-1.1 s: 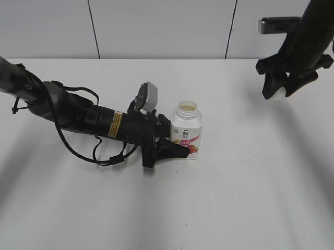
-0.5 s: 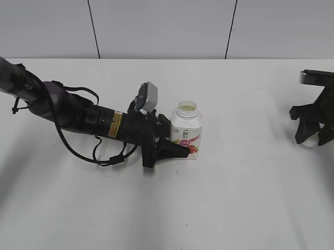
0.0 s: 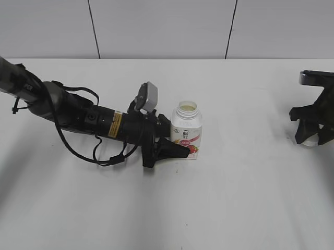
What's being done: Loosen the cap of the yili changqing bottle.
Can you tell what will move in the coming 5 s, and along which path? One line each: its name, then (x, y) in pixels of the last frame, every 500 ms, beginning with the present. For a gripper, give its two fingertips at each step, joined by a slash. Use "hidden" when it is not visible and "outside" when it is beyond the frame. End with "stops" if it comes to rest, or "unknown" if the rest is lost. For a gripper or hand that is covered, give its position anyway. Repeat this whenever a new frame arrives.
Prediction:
robot's left gripper: (188, 141)/(189, 153) (188, 141)/(189, 153) (188, 139)/(189, 153) (189, 135)/(191, 151) (194, 112)/(195, 129) (193, 81)/(194, 99) (128, 24)/(138, 43) (41, 4)/(64, 17) (42, 49)/(68, 55) (12, 80)/(37, 82) outside/(1, 60)
robot's right gripper: (300, 142)/(318, 143) (296, 142)/(322, 143) (293, 141)/(319, 143) (293, 141)/(318, 143) (299, 122)/(326, 125) (308, 103)/outside (322, 77)/outside (327, 71)/outside (328, 78)/outside outside outside

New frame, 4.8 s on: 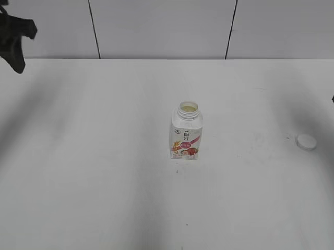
robot's left gripper: outside/(15, 64) outside outside stops

